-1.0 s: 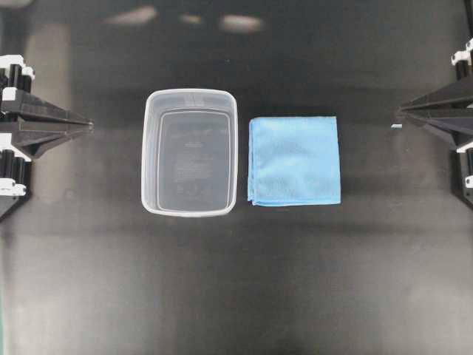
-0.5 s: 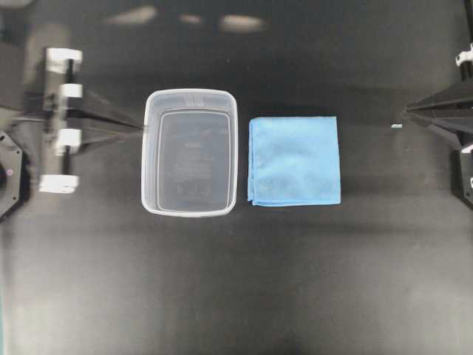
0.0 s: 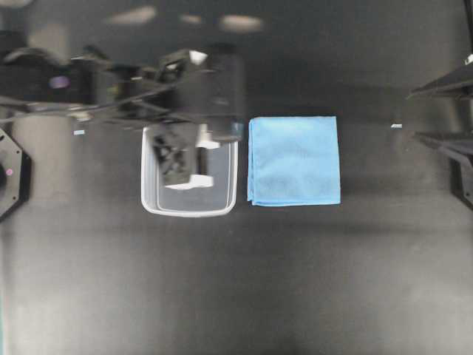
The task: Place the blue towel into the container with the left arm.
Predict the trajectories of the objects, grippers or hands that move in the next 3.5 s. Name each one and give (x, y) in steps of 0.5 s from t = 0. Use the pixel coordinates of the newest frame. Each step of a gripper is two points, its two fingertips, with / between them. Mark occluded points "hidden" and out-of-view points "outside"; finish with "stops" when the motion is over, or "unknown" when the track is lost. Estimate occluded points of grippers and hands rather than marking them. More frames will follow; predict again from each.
blue towel: (294, 160) (294, 160) (294, 160) (297, 159) (294, 146) (232, 129) (182, 138) (188, 142)
robot's left gripper: (239, 129)/(239, 135) (302, 111)/(303, 165) (301, 131)/(302, 176) (298, 149)/(298, 166) (319, 134)/(319, 142) (225, 109)/(226, 118) (180, 122)/(180, 131) (186, 125)/(186, 136)
robot's right gripper: (419, 141)/(413, 87) (449, 139)/(441, 74) (456, 138)/(447, 73) stops

